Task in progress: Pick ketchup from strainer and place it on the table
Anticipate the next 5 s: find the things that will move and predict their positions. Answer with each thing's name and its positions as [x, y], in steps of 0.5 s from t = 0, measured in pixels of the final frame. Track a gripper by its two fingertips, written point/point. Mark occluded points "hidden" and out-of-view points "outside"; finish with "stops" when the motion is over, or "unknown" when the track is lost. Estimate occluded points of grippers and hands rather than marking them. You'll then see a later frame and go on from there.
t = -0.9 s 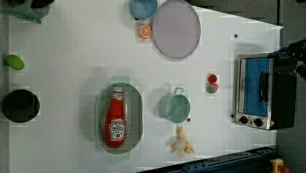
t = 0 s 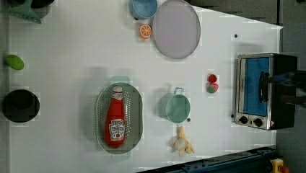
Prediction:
red ketchup bottle: [115, 119] [115, 119] [115, 119] [115, 119] [115, 119] [117, 119] [119, 124] [124, 123] [151, 113] [190, 90] [230, 74]
black robot gripper: [268, 79]/[280, 99] [172, 99]/[187, 103] [128, 133]/[143, 136] [115, 128]/[132, 129] [107, 123]/[126, 124] [107, 120]/[125, 121] [111, 122]/[128, 124] [114, 123]/[132, 126] [140, 111]/[159, 115] [178, 87]/[197, 93] [222, 68]/[239, 78]

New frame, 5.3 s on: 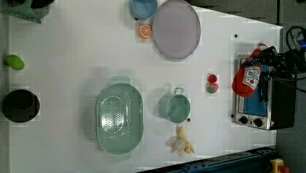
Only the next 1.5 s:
red ketchup bottle: [250, 72] [231, 83] [215, 88] [202, 88]
black robot gripper: [243, 65]/[260, 76] [225, 77]/[240, 86] [213, 83]/[226, 93] [207, 84]/[219, 95]

